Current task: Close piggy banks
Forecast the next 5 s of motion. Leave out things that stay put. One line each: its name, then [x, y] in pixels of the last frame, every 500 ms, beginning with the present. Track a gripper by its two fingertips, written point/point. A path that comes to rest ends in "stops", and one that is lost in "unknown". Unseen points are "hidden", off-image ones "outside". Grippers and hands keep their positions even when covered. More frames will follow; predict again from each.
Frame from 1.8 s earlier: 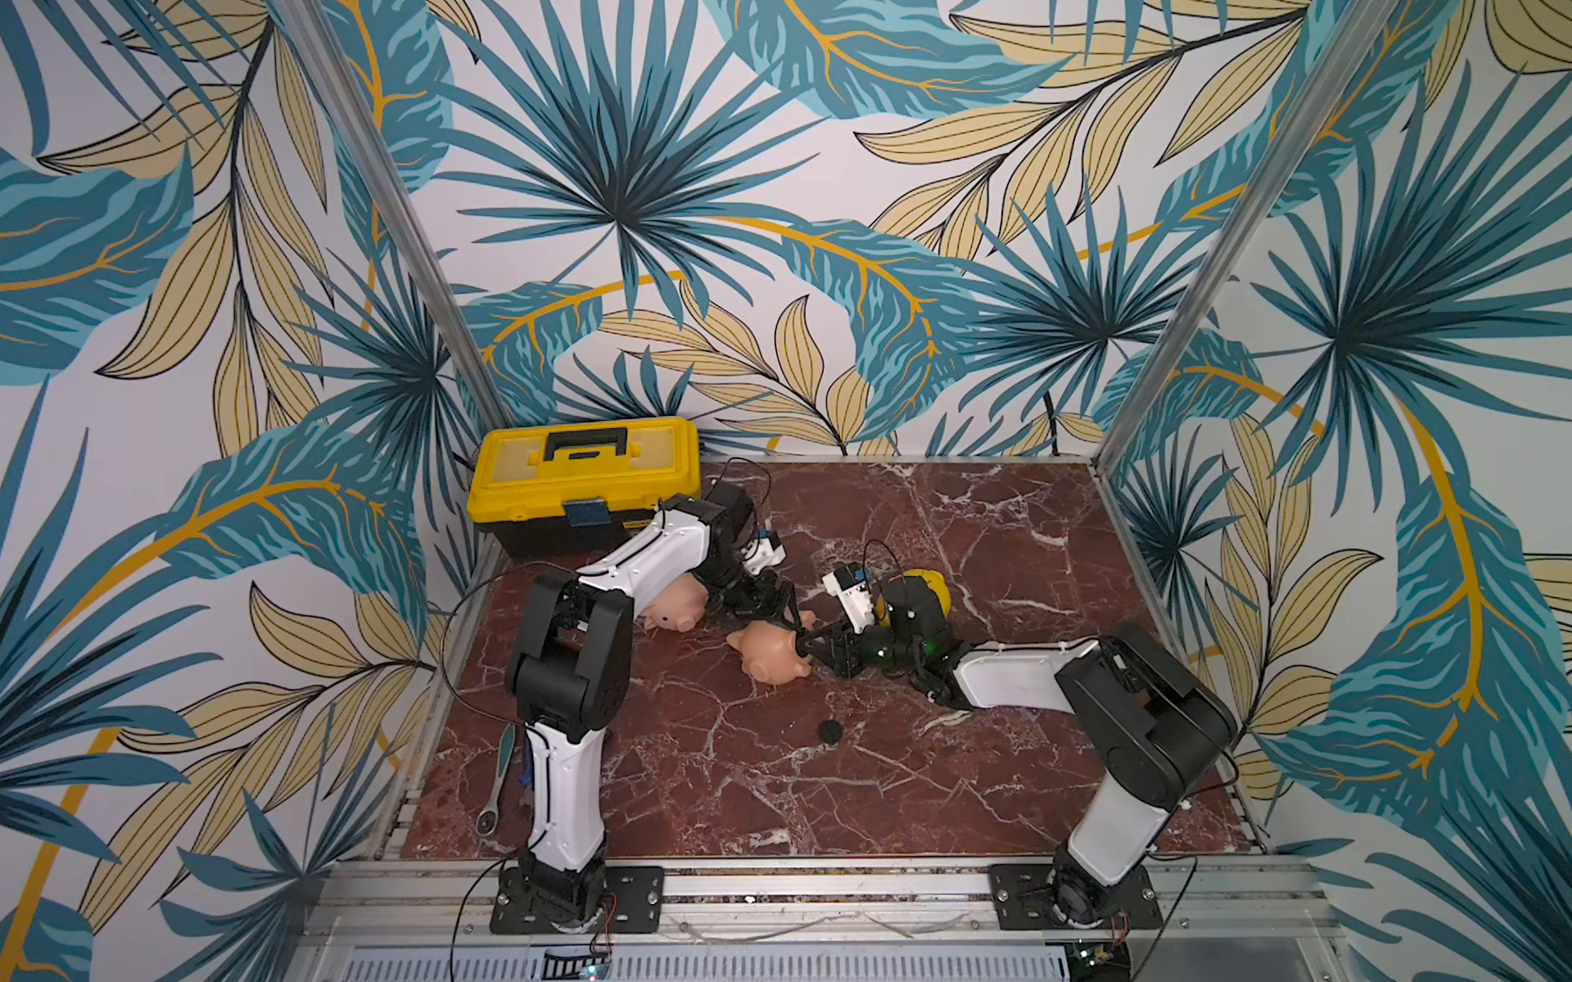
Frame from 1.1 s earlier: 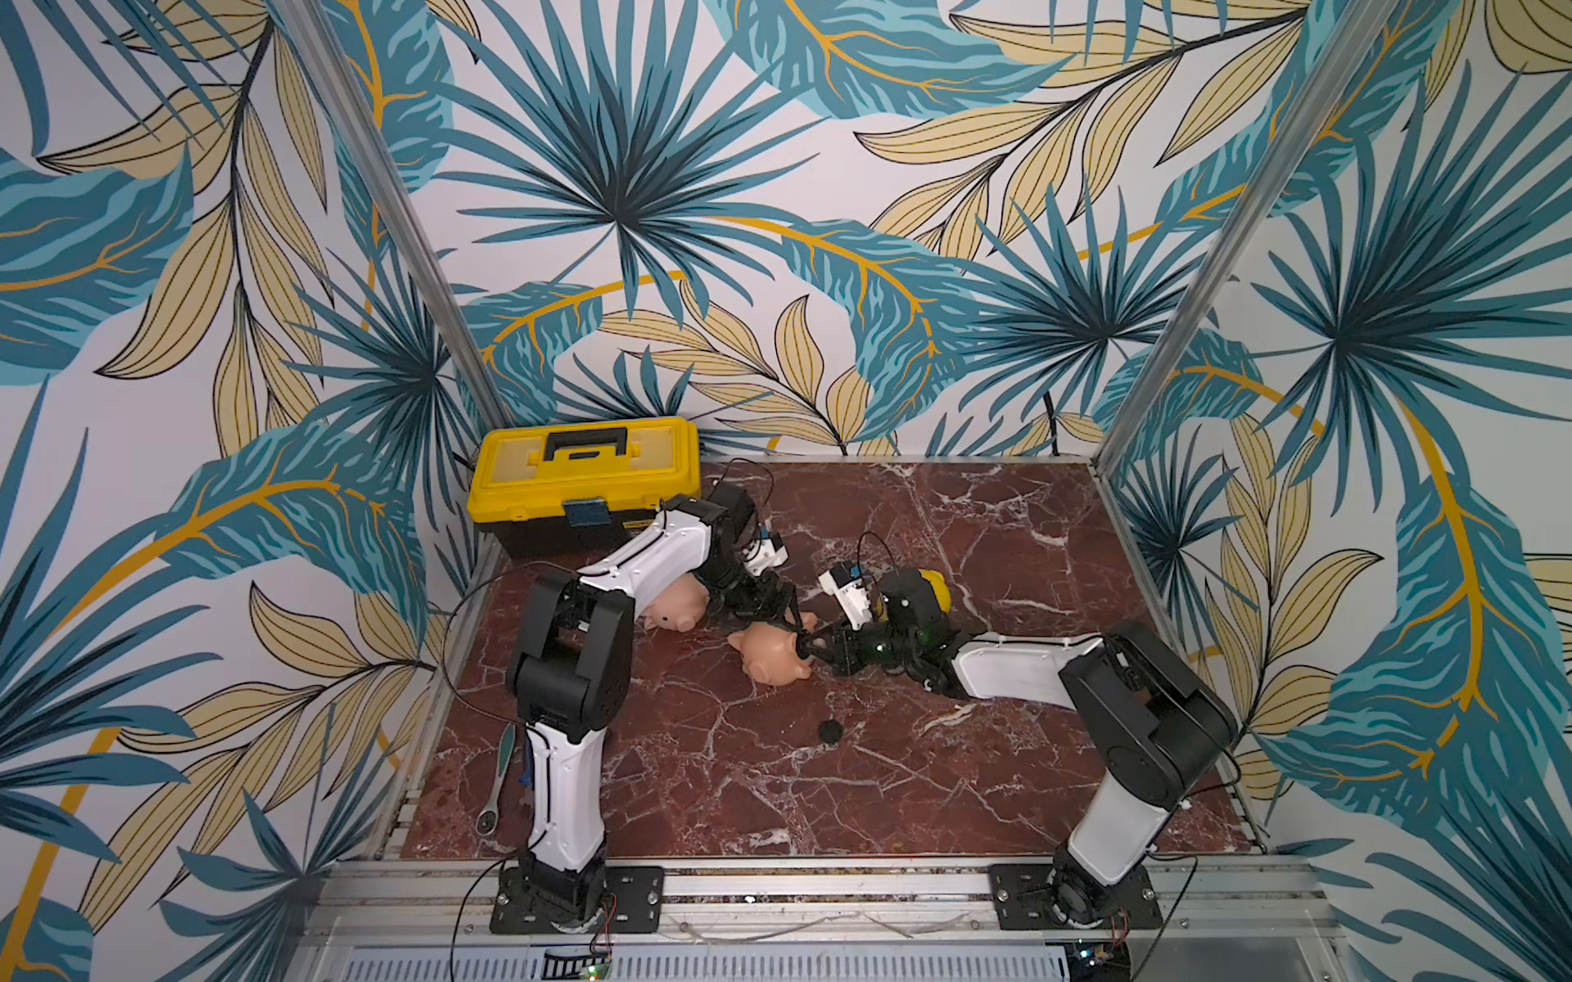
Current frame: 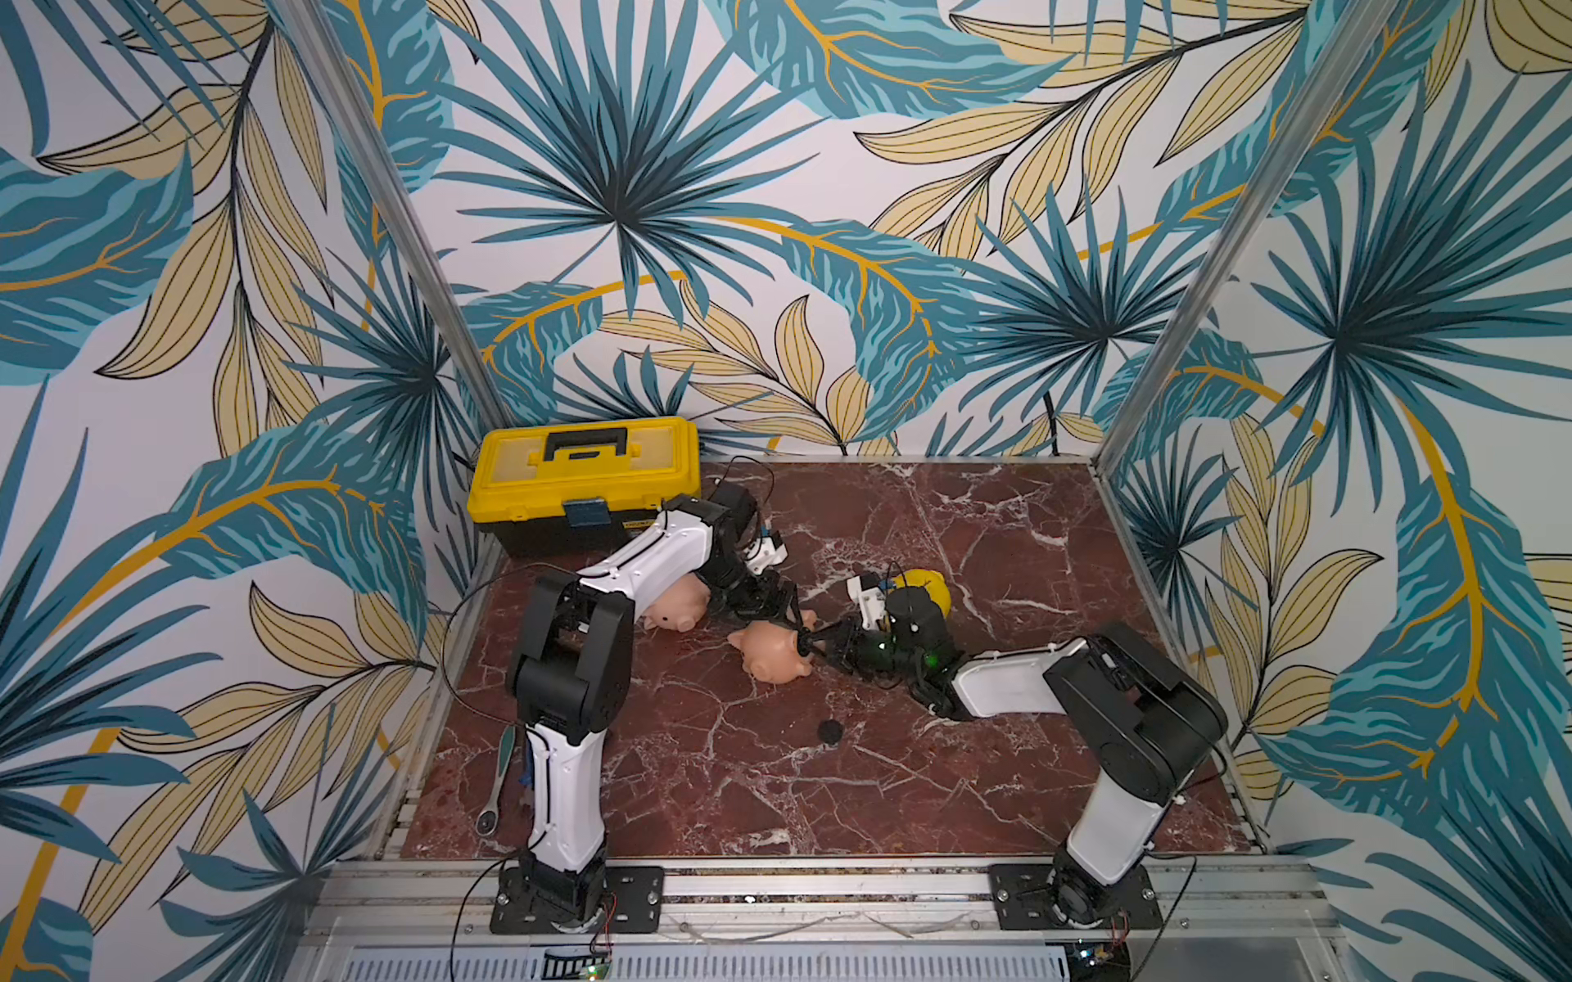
pink piggy bank: [771, 653] [774, 651] [777, 651] [774, 643] [776, 641] [780, 643] [777, 643] [772, 619] [769, 584] stops
robot's left gripper: [756, 629]/[801, 629] [758, 627]/[803, 628] [760, 626]/[806, 628] [749, 605]/[795, 606] [740, 604]/[796, 606] [731, 609]/[794, 617] [742, 653]/[803, 664] [742, 637]/[795, 644] [747, 601]/[800, 605] [759, 567]/[822, 575] [849, 574]/[899, 602]
robot's right gripper: [803, 639]/[803, 639] [806, 637]/[807, 637] [812, 632]/[816, 637] [842, 622]/[855, 632] [853, 629]/[867, 639] [873, 633]/[891, 643] [906, 633]/[927, 644] [909, 636]/[931, 647] [911, 639]/[933, 650] [942, 627]/[969, 641] [979, 623]/[1010, 641]

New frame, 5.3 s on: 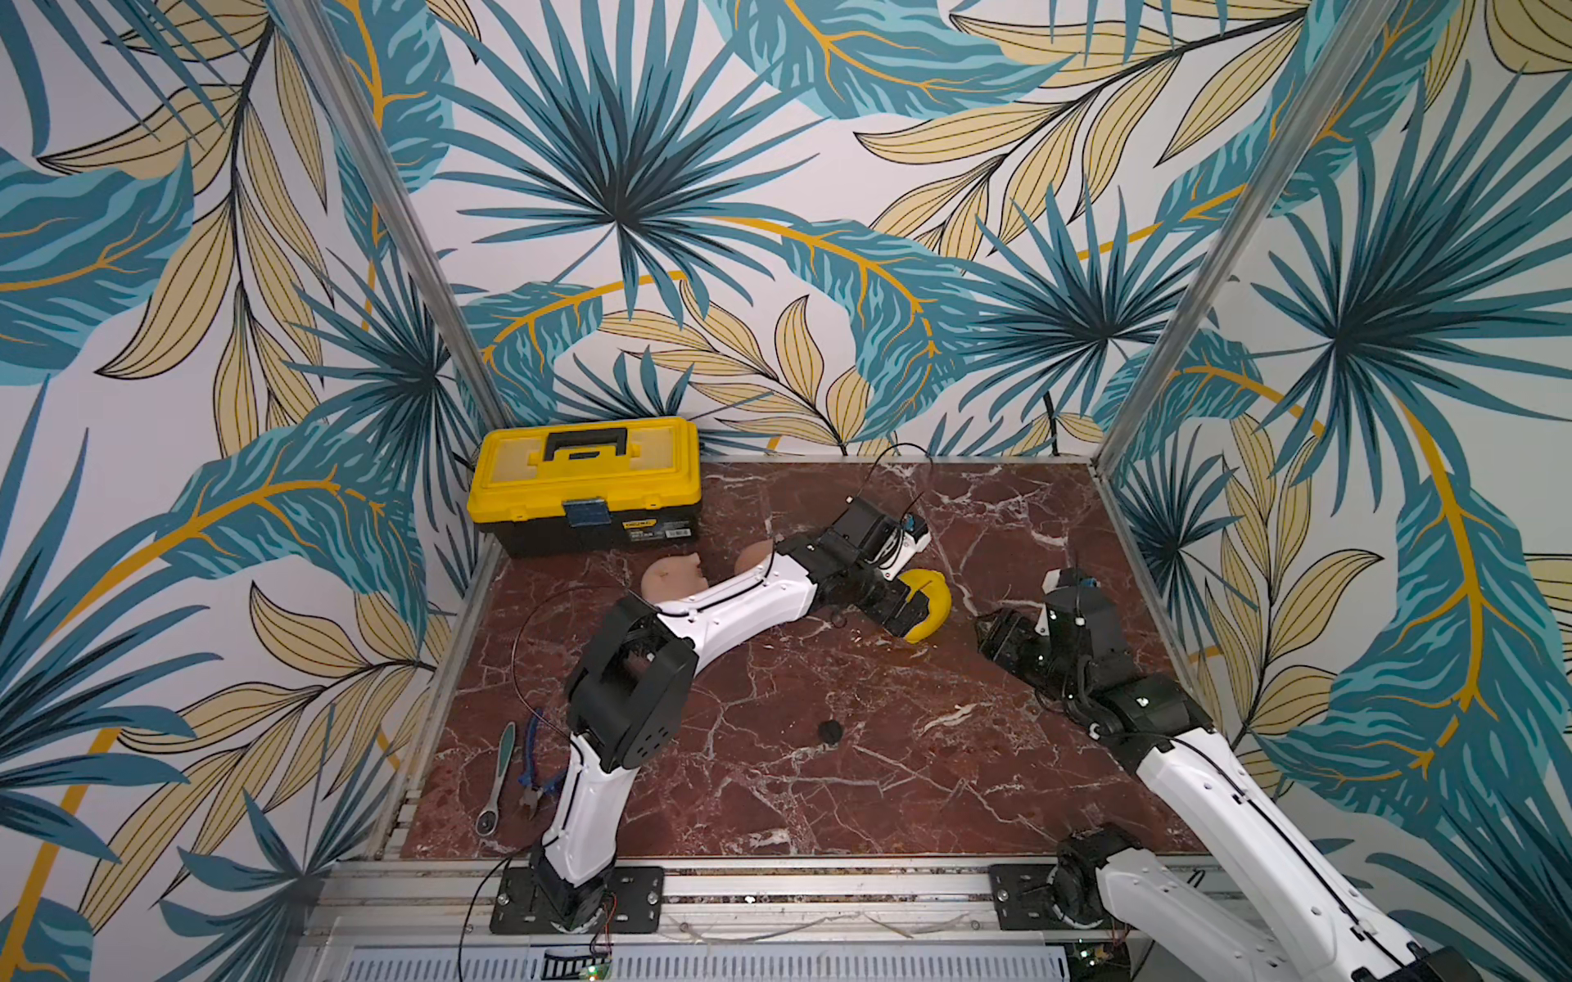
yellow piggy bank: [914, 604] [914, 604] [914, 604] [914, 604] [914, 610] [900, 621] [872, 644] [857, 663] stops
robot's left gripper: [878, 576]/[923, 612] [892, 573]/[933, 613] [900, 573]/[939, 614] [900, 576]/[937, 616] [902, 577]/[937, 611] [875, 597]/[916, 616] [842, 619]/[885, 625] [819, 646]/[862, 646] [811, 650]/[858, 648] [804, 647]/[853, 644] [790, 636]/[838, 634]
robot's right gripper: [978, 621]/[1011, 642] [974, 623]/[1008, 642] [970, 625]/[1005, 643] [969, 626]/[1004, 644] [970, 626]/[1005, 644] [968, 626]/[1003, 644] [952, 630]/[983, 647] [944, 630]/[973, 648] [936, 634]/[965, 652] stops

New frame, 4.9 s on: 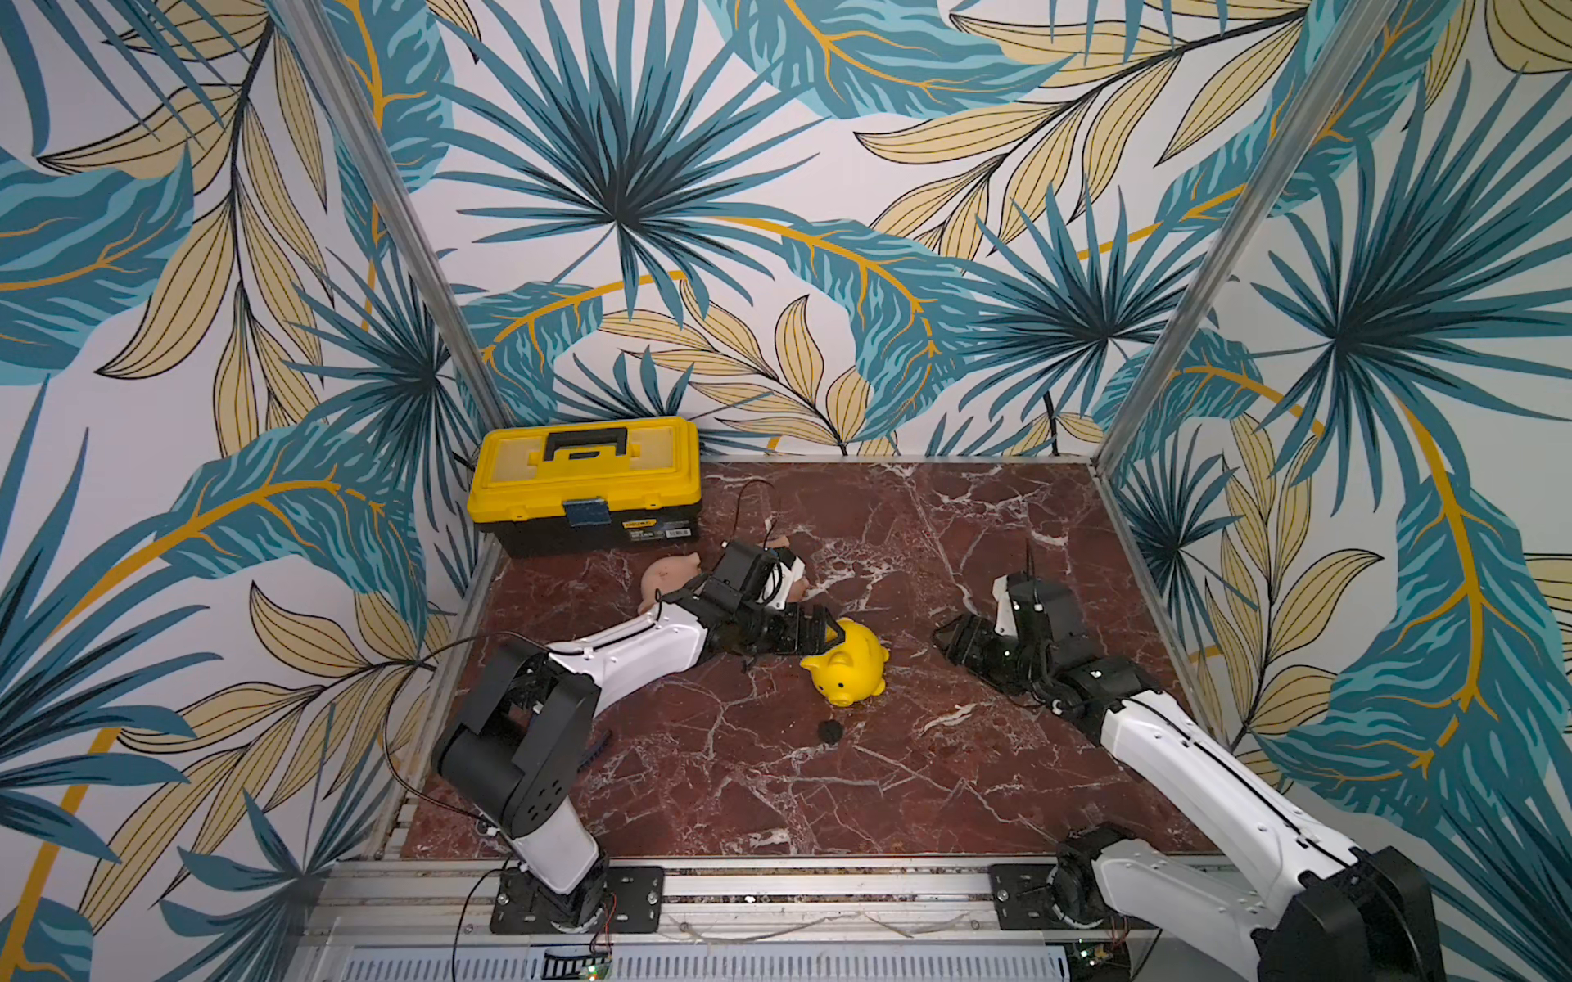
robot's left gripper: [792, 638]/[840, 635] [774, 644]/[825, 644] [784, 634]/[837, 641] [819, 629]/[873, 650] [823, 633]/[876, 661] [817, 623]/[866, 662] [845, 625]/[881, 674] [842, 628]/[874, 674] [831, 624]/[867, 669] [824, 609]/[870, 642] [823, 609]/[873, 634]
robot's right gripper: [933, 635]/[963, 654] [931, 637]/[960, 655] [931, 640]/[961, 658] [944, 648]/[973, 665] [943, 660]/[972, 677] [942, 660]/[972, 677] [942, 660]/[972, 677] [942, 661]/[972, 678] [941, 662]/[971, 678] [903, 685]/[930, 696] [837, 710]/[864, 714]

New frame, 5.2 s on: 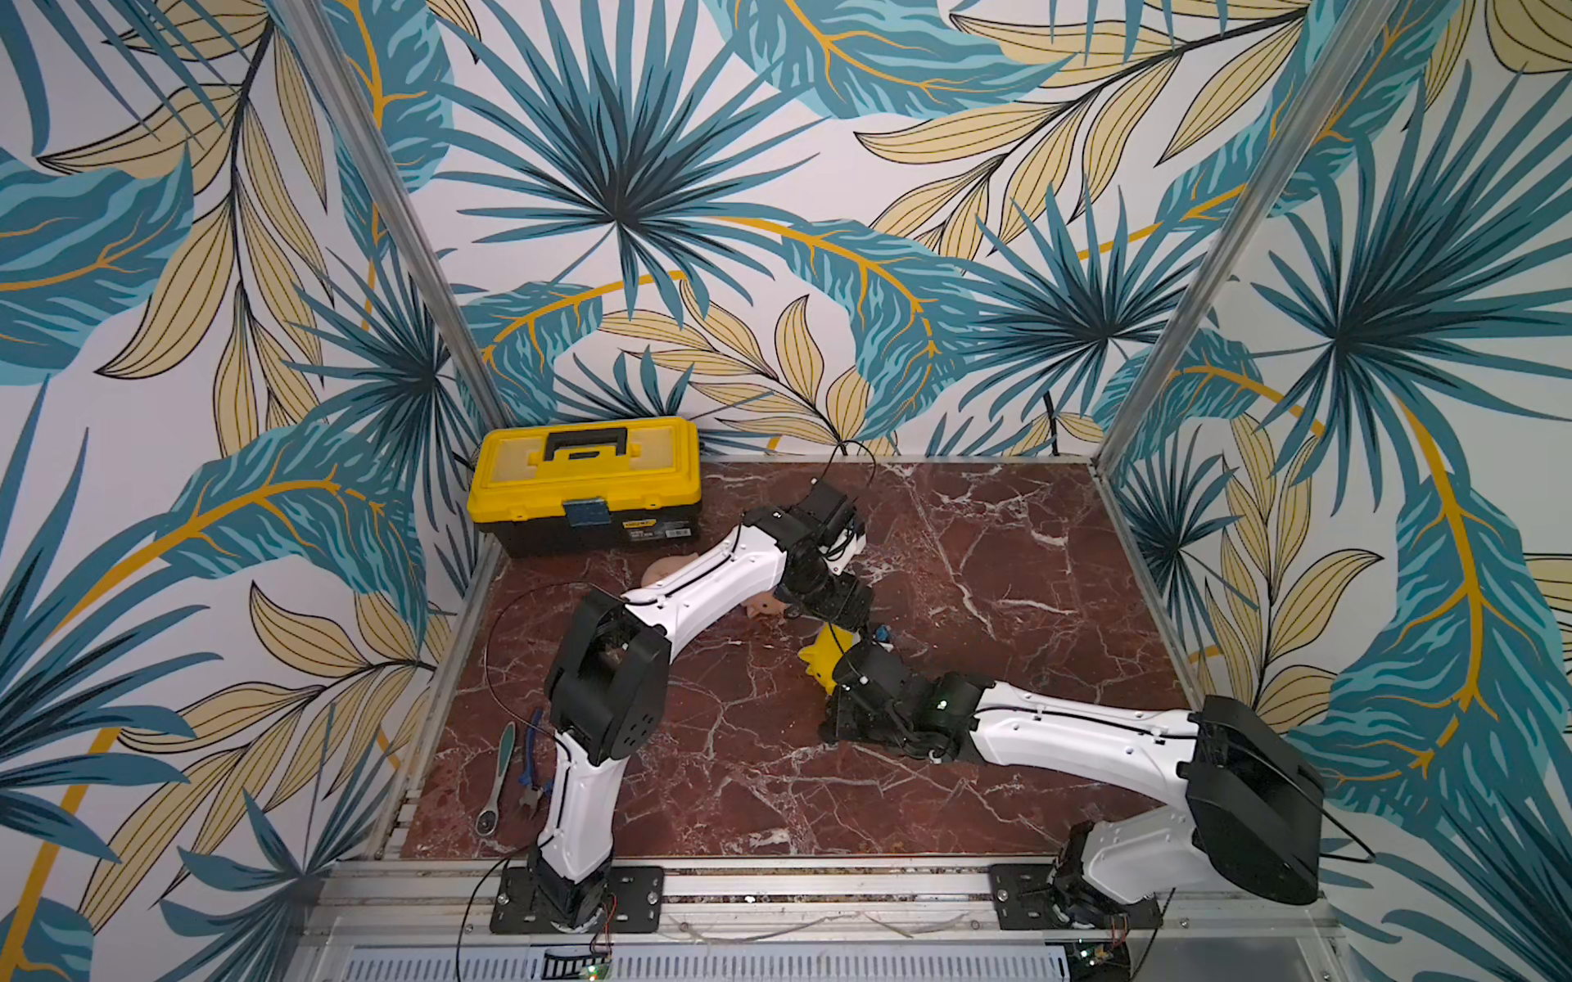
yellow piggy bank: [840, 655] [845, 653] [845, 653] [845, 653] [847, 653] [849, 645] [854, 627] stops
robot's left gripper: [814, 600]/[865, 622] [793, 571]/[849, 589] [779, 575]/[836, 592] [776, 582]/[833, 598] [771, 580]/[829, 597] [746, 561]/[809, 576] [740, 565]/[803, 580] stops
robot's right gripper: [827, 711]/[850, 713] [815, 715]/[830, 716] [819, 721]/[831, 721] [819, 720]/[828, 720] [827, 718]/[837, 718] [830, 687]/[840, 687] [835, 667]/[844, 667] [823, 673]/[838, 673] [821, 708]/[834, 708] [826, 728]/[837, 727] [829, 734]/[833, 734]

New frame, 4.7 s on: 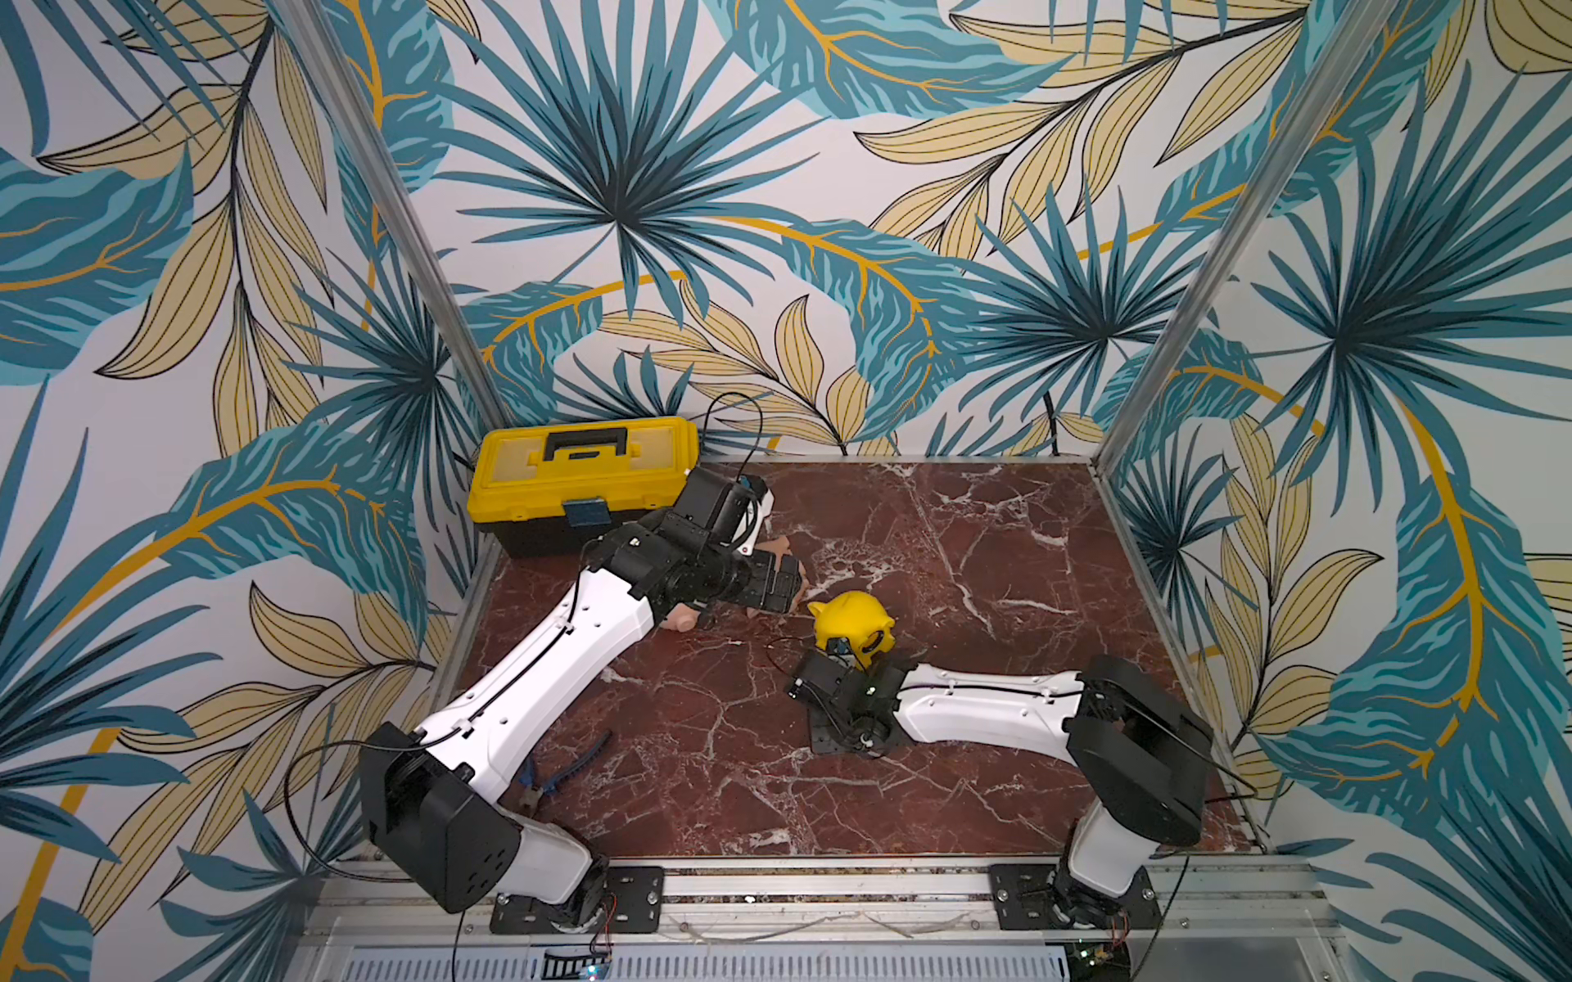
black round plug: hidden hidden hidden [860, 697] [906, 690] [909, 678] [901, 665] stops
robot's left gripper: [734, 569]/[797, 583] [734, 570]/[797, 583] [742, 576]/[803, 590] [797, 569]/[850, 586] [830, 595]/[875, 618] [831, 602]/[874, 628] [833, 603]/[874, 630] [830, 600]/[877, 625] [823, 589]/[874, 611] [821, 598]/[872, 619] [819, 610]/[870, 630]
robot's right gripper: [828, 733]/[838, 732] [829, 734]/[832, 734] [828, 728]/[829, 728] [861, 696]/[862, 696] [909, 690]/[910, 690] [907, 672]/[908, 672] [899, 664]/[899, 664] [905, 659]/[906, 659] [908, 659]/[909, 659] [909, 659]/[910, 659] [897, 661]/[898, 661]

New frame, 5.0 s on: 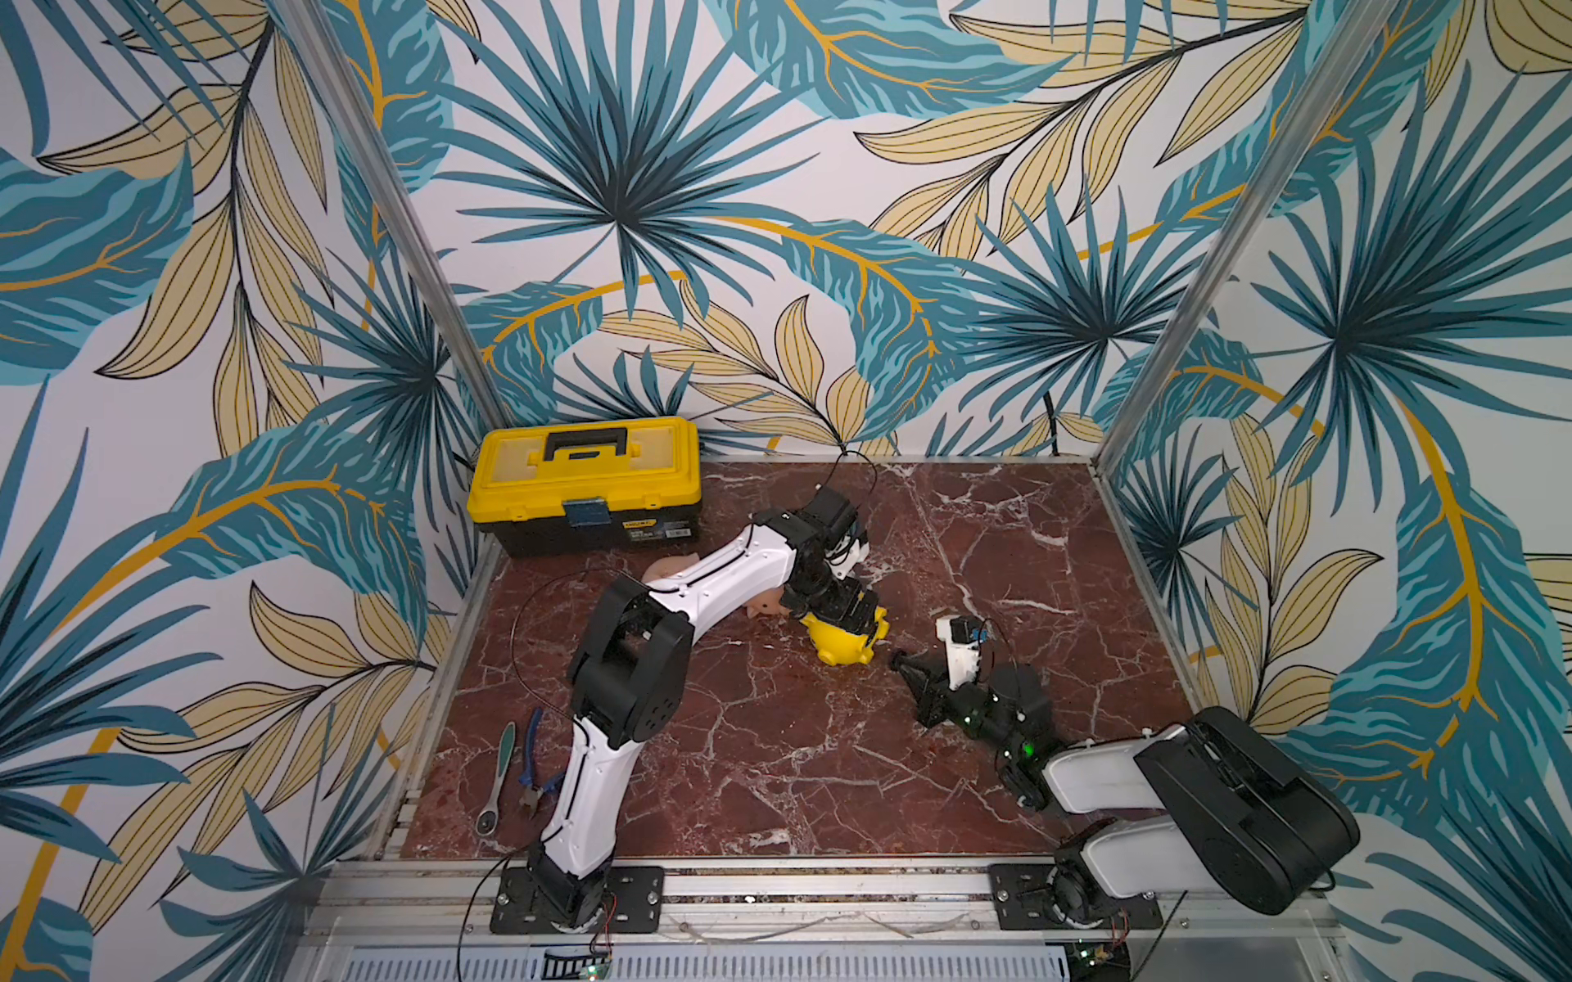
black round plug: [897, 660] [887, 665] [873, 660] [868, 656] [864, 650] stops
robot's right gripper: [897, 661]/[898, 661] [890, 666]/[891, 666] [874, 662]/[874, 662] [872, 657]/[872, 657] [866, 650]/[867, 649] stops

